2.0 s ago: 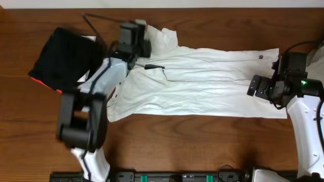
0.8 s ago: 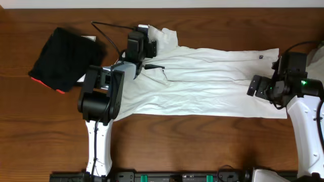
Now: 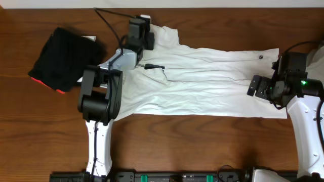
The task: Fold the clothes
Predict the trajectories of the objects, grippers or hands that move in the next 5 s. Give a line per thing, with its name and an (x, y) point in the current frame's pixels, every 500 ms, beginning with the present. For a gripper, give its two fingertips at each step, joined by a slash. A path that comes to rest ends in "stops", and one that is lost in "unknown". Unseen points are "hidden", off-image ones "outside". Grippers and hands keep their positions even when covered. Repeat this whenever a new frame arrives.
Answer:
robot's left gripper: (146, 33)/(147, 33) (143, 35)/(150, 36) (144, 24)/(151, 25) (142, 28)/(150, 29) (146, 32)/(146, 32) (145, 25)/(145, 25) (144, 22)/(145, 22) (144, 25)/(145, 25) (144, 26)/(144, 26) (144, 26)/(144, 27) (144, 30)/(144, 30)
robot's right gripper: (251, 88)/(277, 97) (251, 87)/(277, 97) (251, 87)/(277, 97) (251, 87)/(277, 97) (251, 87)/(277, 96) (254, 71)/(278, 78) (260, 56)/(280, 60) (262, 47)/(282, 49) (267, 49)/(285, 53) (270, 52)/(274, 53) (271, 54)/(271, 54)

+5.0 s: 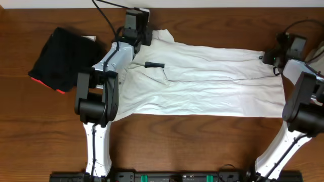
white t-shirt: (191, 79) (193, 83) (194, 88) (192, 94) (191, 95) (191, 96) stops
robot's left gripper: (144, 30)/(144, 30) (140, 32)/(140, 32) (135, 46)/(136, 46) (130, 69)/(130, 69) (128, 84)/(129, 84) (127, 95)/(127, 95) (127, 100)/(127, 100) (121, 103)/(131, 103) (118, 89)/(135, 88) (120, 85)/(134, 85) (108, 78)/(130, 73)
robot's right gripper: (271, 54)/(271, 54) (274, 52)/(274, 52) (278, 68)/(278, 68) (278, 85)/(278, 85) (280, 93)/(280, 93) (280, 102)/(280, 102) (276, 109)/(276, 109) (275, 110)/(282, 113) (273, 90)/(283, 94) (273, 88)/(283, 91) (290, 89)/(304, 97)

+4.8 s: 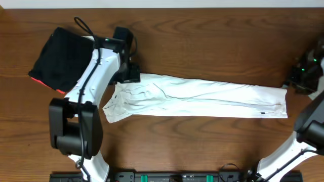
white t-shirt: (191, 98) (191, 98) (191, 98) (191, 98) (202, 98) (222, 96) (215, 96) (197, 96) (190, 96) stops
robot's left gripper: (117, 81)/(135, 80) (95, 78)/(118, 69) (89, 78)/(112, 68) stops
robot's right gripper: (283, 87)/(296, 93) (281, 92)/(295, 100) (269, 95)/(286, 102) (269, 101)/(274, 102) (278, 101)/(278, 101) (306, 91)/(307, 91) (284, 86)/(284, 86) (242, 83)/(242, 83) (208, 86)/(208, 86) (192, 85)/(201, 84) (199, 83)/(209, 84)

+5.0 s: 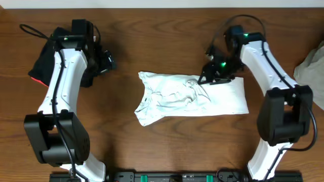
robot's right gripper: (199, 83)/(209, 84) (212, 93)/(212, 93) (193, 101)/(194, 101) (183, 92)/(185, 92) (190, 86)/(191, 86) (186, 86)/(186, 85) (181, 86)/(183, 86) (187, 92)/(187, 92) (188, 108)/(188, 108) (188, 106)/(188, 106) (222, 87)/(235, 88)

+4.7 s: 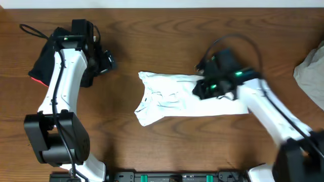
white t-shirt: (190, 96) (190, 96) (190, 96) (190, 96) (193, 96) (215, 91) (220, 87) (209, 89) (198, 94) (187, 99) (183, 100)
robot's right gripper: (194, 92)/(195, 91) (238, 90)/(252, 91) (240, 92)/(253, 93) (235, 94)/(244, 95) (239, 95)/(239, 95) (268, 78)/(268, 78) (261, 65)/(261, 65) (212, 70)/(212, 70) (192, 85)/(192, 85) (179, 94)/(179, 94) (168, 105)/(170, 104)

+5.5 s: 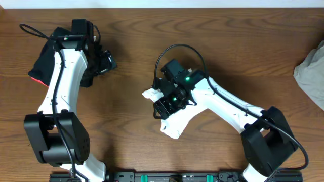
robot's left gripper: (89, 77)/(112, 66) (89, 77)/(112, 66) (89, 77)/(112, 66) (89, 77)/(112, 66) (89, 77)/(112, 66) (89, 77)/(112, 66) (89, 77)/(112, 66) (89, 77)/(112, 66) (89, 74)/(111, 63) (109, 80)/(132, 72) (134, 80)/(157, 83)
robot's right gripper: (155, 117)/(167, 111) (158, 99)/(158, 99) (157, 101)/(157, 101) (158, 101)/(158, 101) (174, 109)/(174, 109) (180, 126)/(180, 126) (188, 100)/(188, 100) (234, 83)/(261, 86) (238, 83)/(266, 86) stops

